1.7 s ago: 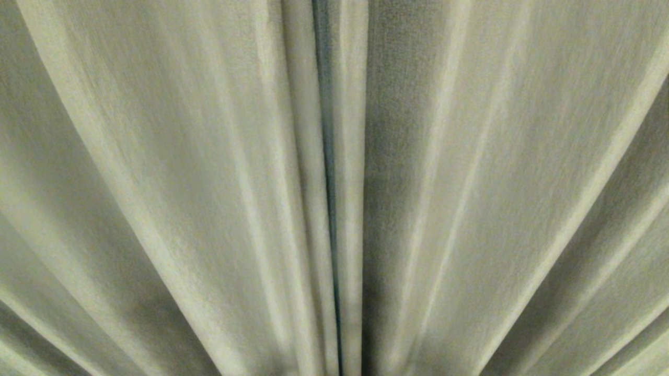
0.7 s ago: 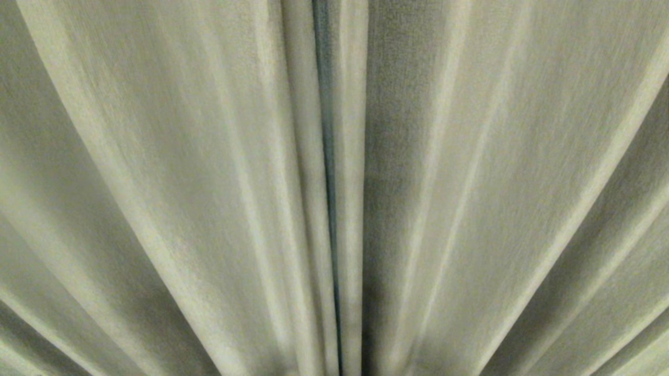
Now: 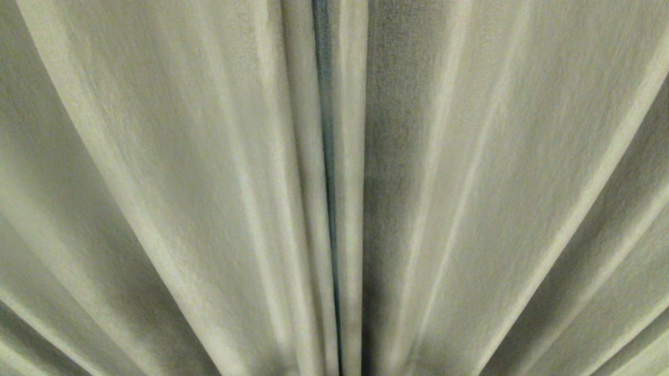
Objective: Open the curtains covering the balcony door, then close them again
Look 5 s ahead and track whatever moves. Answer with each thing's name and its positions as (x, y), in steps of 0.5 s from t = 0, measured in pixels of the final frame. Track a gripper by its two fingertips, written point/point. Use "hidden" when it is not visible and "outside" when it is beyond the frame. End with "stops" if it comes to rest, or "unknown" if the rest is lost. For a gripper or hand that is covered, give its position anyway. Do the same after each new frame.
robot's left gripper: outside outside outside outside (67, 268)/(68, 270) (186, 242)/(187, 244) (235, 221)/(244, 231) (216, 195)/(253, 222) (219, 173)/(269, 206) (227, 165)/(284, 202) (233, 163)/(297, 192)

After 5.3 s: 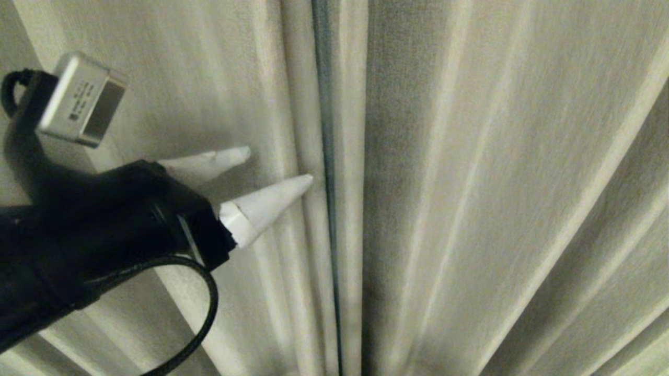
beige curtain panel: (164, 188) (164, 188) (164, 188) (163, 188) (162, 189) (159, 190) (156, 192) (150, 195) (142, 198) (127, 201) (114, 209)
beige curtain panel: (500, 186) (500, 186) (499, 186) (498, 186) (496, 186) (494, 186) (492, 185) (492, 185) (488, 185) (481, 184) (477, 184)
robot's left gripper: (239, 154)/(307, 178) (248, 125)/(321, 143) (243, 96)/(314, 112) (246, 89)/(315, 103) (260, 93)/(301, 101) (277, 94)/(280, 95) (269, 88)/(271, 89) (249, 72)/(252, 72) (233, 70)/(236, 71) (181, 51)/(185, 52) (127, 46)/(130, 45)

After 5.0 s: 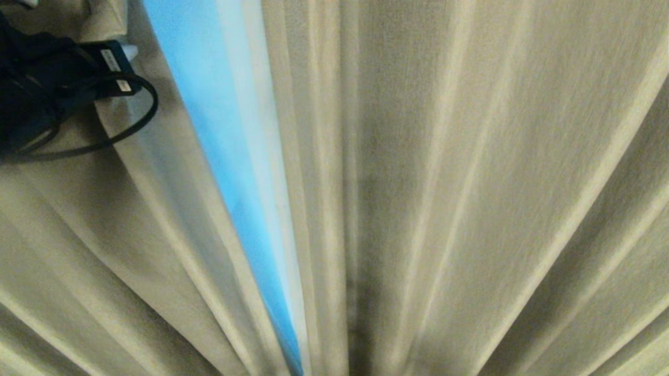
beige curtain panel: (114, 209) (101, 215) (86, 221) (80, 230) (76, 240) (72, 246) (70, 257) (68, 274) (64, 296) (59, 302) (60, 304)
beige curtain panel: (477, 184) (479, 184) (477, 184) (478, 184) (476, 184) (476, 184) (475, 184) (475, 184) (499, 191) (553, 213) (595, 244)
robot's left gripper: (127, 46)/(130, 45) (92, 56)/(95, 55) (69, 70)/(71, 70) (43, 83)/(45, 83) (21, 95)/(24, 94) (5, 97)/(8, 97) outside outside outside outside outside

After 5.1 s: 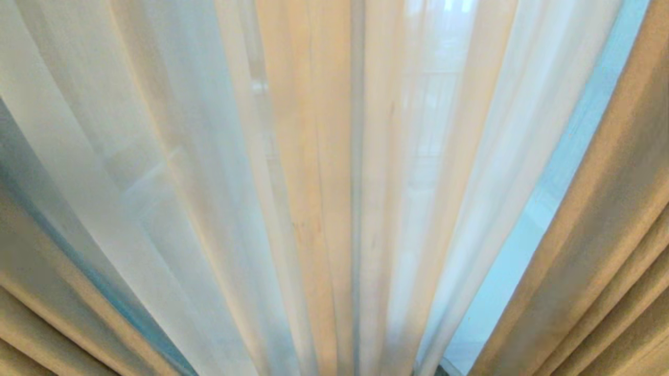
beige curtain panel: (61, 304) (71, 295) (63, 295) (56, 312) (43, 331) (19, 357) (23, 355) (20, 359) (15, 363) (11, 365) (6, 370)
beige curtain panel: (606, 252) (613, 280) (610, 284) (610, 295) (619, 316) (634, 337) (639, 342) (639, 343) (641, 345) (648, 354) (654, 362)
robot's left gripper: outside outside outside outside outside outside outside (27, 205)/(29, 205) (81, 294)/(83, 294) (65, 362)/(67, 362) outside

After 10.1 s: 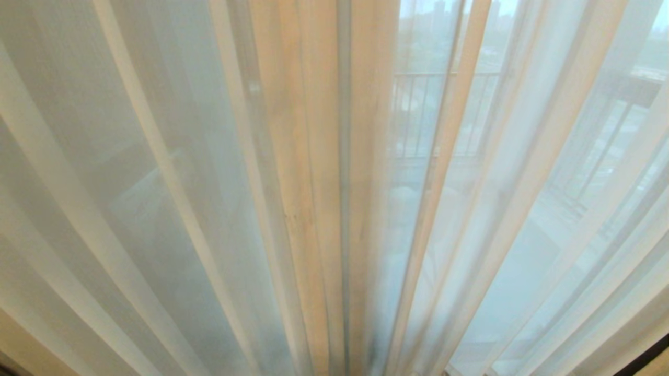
robot's left gripper: outside outside outside (57, 227)/(58, 229) (172, 140)/(185, 153) (198, 98)/(240, 117) (200, 67)/(255, 86) (212, 43)/(272, 59) (234, 33)/(293, 46) (255, 30)/(310, 43) (265, 42)/(316, 54)

